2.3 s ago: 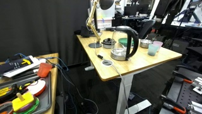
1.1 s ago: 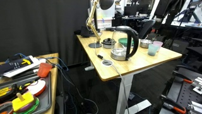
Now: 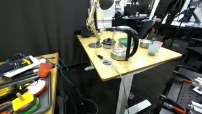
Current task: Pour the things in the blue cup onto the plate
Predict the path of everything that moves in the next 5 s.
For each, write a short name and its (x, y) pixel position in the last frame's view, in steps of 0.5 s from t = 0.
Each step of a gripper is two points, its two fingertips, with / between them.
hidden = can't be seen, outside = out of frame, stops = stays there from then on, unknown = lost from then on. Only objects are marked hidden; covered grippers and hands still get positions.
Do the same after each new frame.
gripper: (166, 24)/(155, 28) (166, 24)/(155, 28) (166, 24)/(155, 28) (165, 15)/(154, 16) (167, 9)/(155, 8) (167, 5)/(154, 2) (172, 13)/(158, 10) (172, 16)/(158, 13) (171, 16)/(157, 13) (166, 32)/(153, 30) (164, 33)/(151, 32)

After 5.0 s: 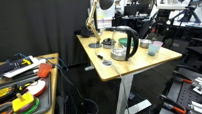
translucent blue cup: (153, 50) (153, 50) (153, 50) (153, 50) (152, 49) (152, 49) (151, 49) (152, 45) (155, 38) (155, 30) (155, 30)
gripper: (164, 33)/(151, 32) (163, 36)/(151, 35) (161, 46)/(148, 45) (159, 48)/(147, 48) (158, 48)/(147, 48) (156, 49)/(147, 49) (156, 49)/(147, 48) (157, 45)/(147, 45) (163, 37)/(152, 38) (161, 27)/(150, 29) (161, 28)/(150, 30)

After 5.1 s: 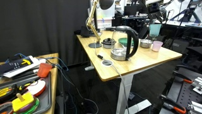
translucent blue cup: (155, 30) (155, 29) (159, 21) (162, 19) (162, 19) (162, 20) (164, 19) (161, 12) (157, 8) (157, 8) (155, 9)
gripper: (161, 28)/(150, 30) (160, 27)/(150, 29) (165, 18)/(155, 21) (167, 17)/(157, 20) (168, 17)/(157, 20) (166, 18)/(156, 21) (170, 17)/(159, 21) (165, 9)/(155, 13) (161, 6)/(152, 9) stops

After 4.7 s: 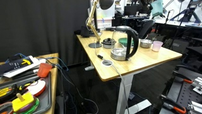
translucent blue cup: (157, 8) (154, 9) (150, 8) (150, 8) (150, 9) (146, 11) (144, 13) (142, 16) (141, 17) (141, 16) (141, 15)
gripper: (161, 6)/(152, 9) (159, 7)/(150, 11) (154, 6)/(145, 10) (154, 6)/(146, 10) (154, 6)/(145, 10) (153, 7)/(144, 11) (146, 13)/(137, 17) (146, 14)/(137, 18) (146, 15)/(137, 18) (146, 12)/(137, 17) (146, 12)/(138, 17)

